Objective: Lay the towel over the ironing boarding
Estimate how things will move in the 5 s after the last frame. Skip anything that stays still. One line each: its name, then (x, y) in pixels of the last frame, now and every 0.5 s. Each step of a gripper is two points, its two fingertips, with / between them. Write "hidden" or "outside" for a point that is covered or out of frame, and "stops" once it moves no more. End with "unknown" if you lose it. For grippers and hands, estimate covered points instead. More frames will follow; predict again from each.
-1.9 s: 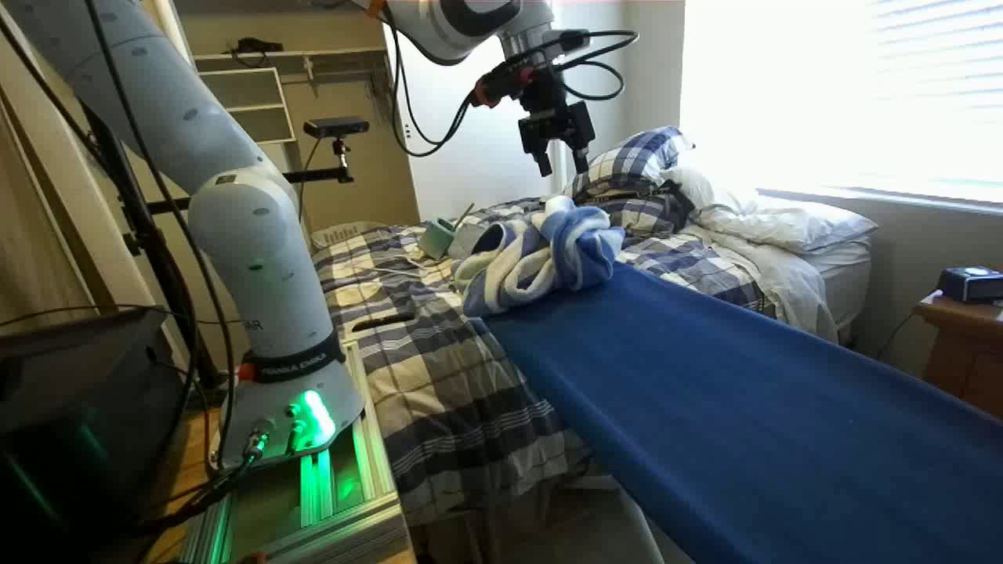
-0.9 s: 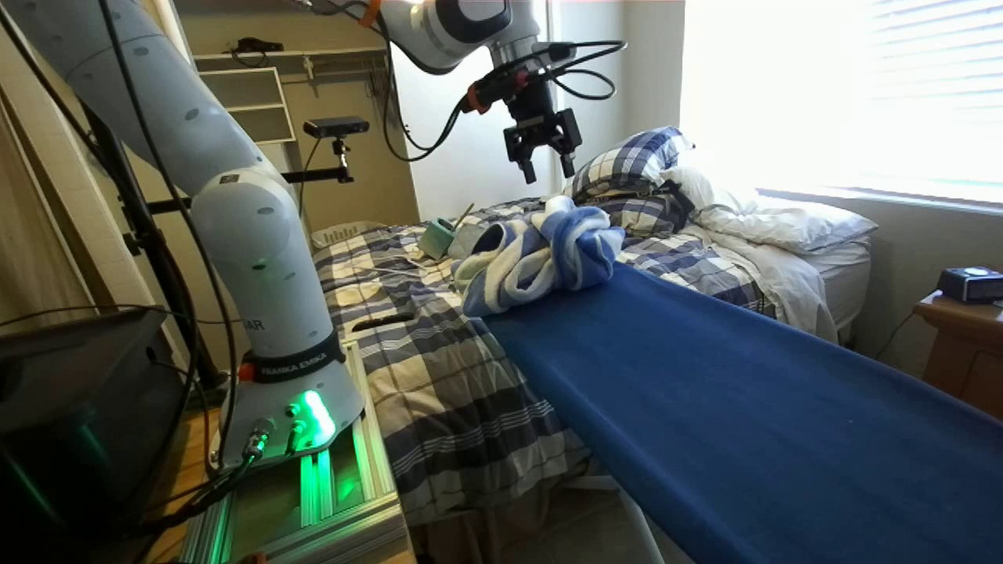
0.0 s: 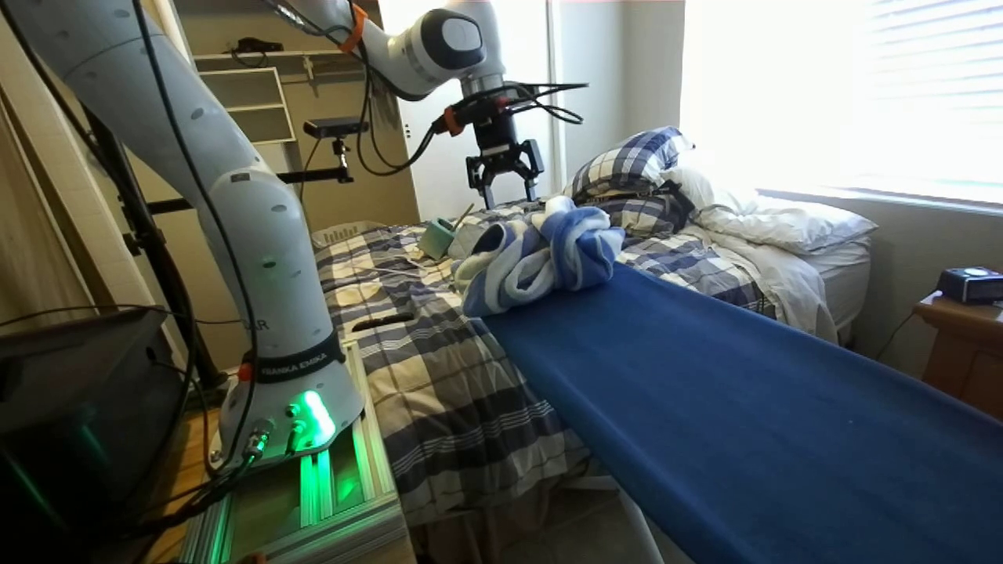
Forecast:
blue and white striped towel: (541, 260) (541, 260) (541, 260) (541, 260) (541, 260) (541, 260) (541, 260) (535, 259) (522, 246) (498, 222) (492, 215)
gripper: (531, 201)/(494, 209) (498, 229)/(458, 237) (487, 230)/(447, 242) (481, 225)/(444, 238) (493, 213)/(462, 233) (502, 226)/(478, 244) (498, 232)/(489, 239) (478, 216)/(476, 217) (462, 154)/(460, 155) (434, 105)/(432, 107) (413, 83)/(411, 85)

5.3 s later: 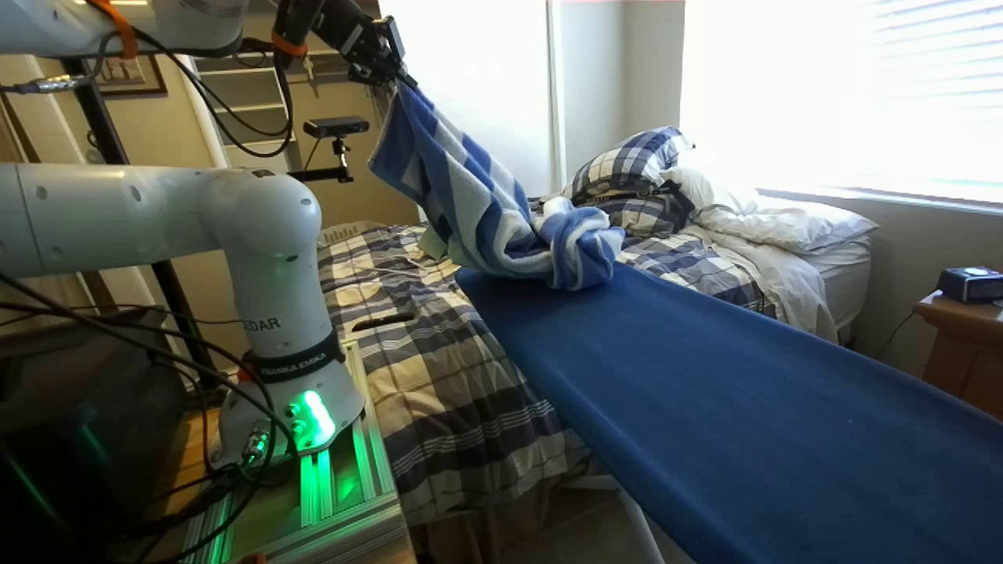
blue and white striped towel: (489, 211) (503, 223) (511, 235) (515, 253) (527, 289) (527, 313) (527, 319) stops
gripper: (417, 88)/(415, 89) (452, 105)/(451, 107) (460, 132)/(458, 134) (448, 164)/(446, 168) (523, 195)/(504, 216) (522, 174)/(488, 196) (513, 156)/(483, 163) (516, 161)/(499, 166) (506, 184)/(502, 189) (510, 198)/(505, 200) (513, 207)/(508, 210)

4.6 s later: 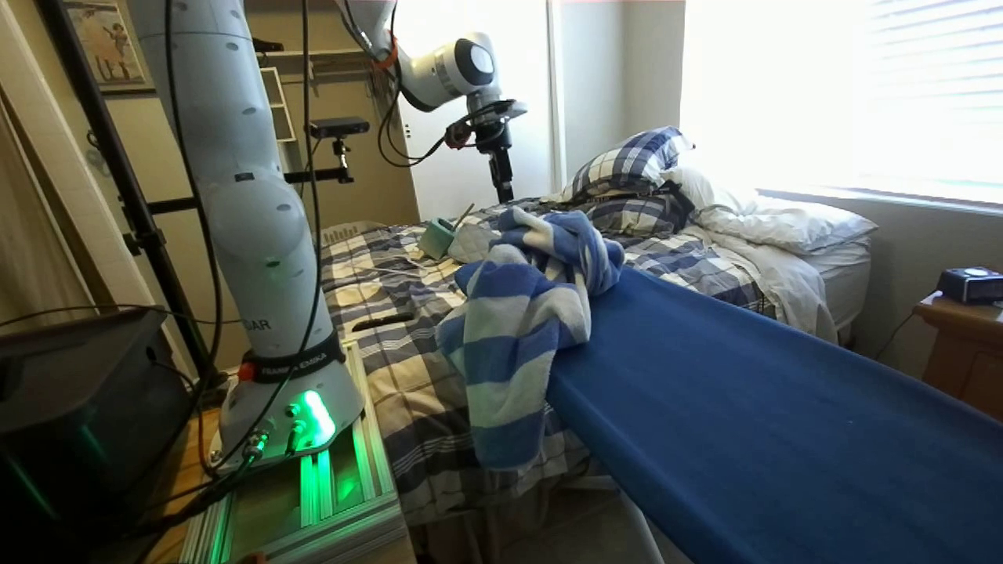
blue and white striped towel: (527, 321) (527, 321) (527, 319) (530, 305) (537, 275) (545, 259) (552, 263) (577, 275) (600, 283) (566, 308) (549, 318)
gripper: (510, 200)/(505, 202) (516, 209)/(511, 212) (518, 213)/(517, 214) (518, 170)/(518, 171) (547, 64)/(547, 64) (562, 28)/(562, 28) (600, 32)/(601, 32) (670, 66)/(671, 66) (719, 96)/(720, 95) (697, 113)/(712, 108) (671, 31)/(695, 45)

